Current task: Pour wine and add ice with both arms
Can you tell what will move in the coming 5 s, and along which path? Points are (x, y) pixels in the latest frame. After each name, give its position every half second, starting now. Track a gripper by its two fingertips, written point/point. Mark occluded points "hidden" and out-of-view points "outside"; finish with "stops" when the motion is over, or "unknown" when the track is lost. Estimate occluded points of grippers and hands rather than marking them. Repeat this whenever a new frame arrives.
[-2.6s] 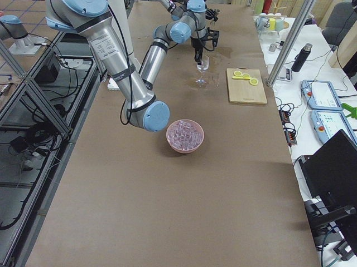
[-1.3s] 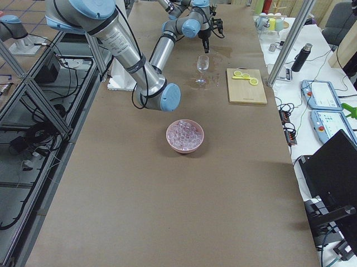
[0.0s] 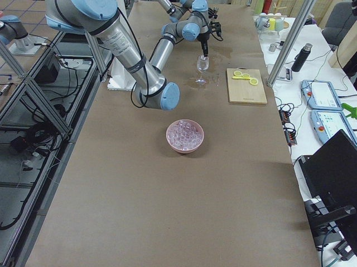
steel jigger: (214, 15) (214, 17) (214, 18) hidden (211, 21) stops
robot's left gripper: (216, 17)/(216, 18) (215, 19)/(215, 20) (214, 22)/(214, 23) (213, 23)/(213, 24) stops
robot's right gripper: (204, 52)/(205, 57) (205, 51)/(206, 57) (209, 51)/(210, 58) (209, 59)/(210, 67) (210, 79)/(211, 88) (208, 105)/(210, 114) (204, 128)/(206, 138) (204, 141)/(205, 152) (203, 151)/(205, 164) (202, 154)/(203, 170) (201, 154)/(202, 172)

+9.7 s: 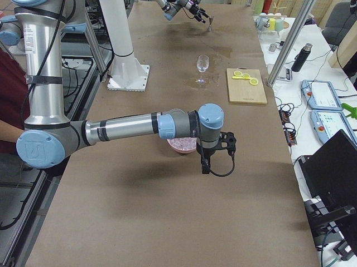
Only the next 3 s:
robot's left gripper: (207, 18)/(204, 23) (203, 16)/(200, 21) (206, 12)/(204, 16) (212, 4)/(211, 6) outside outside outside

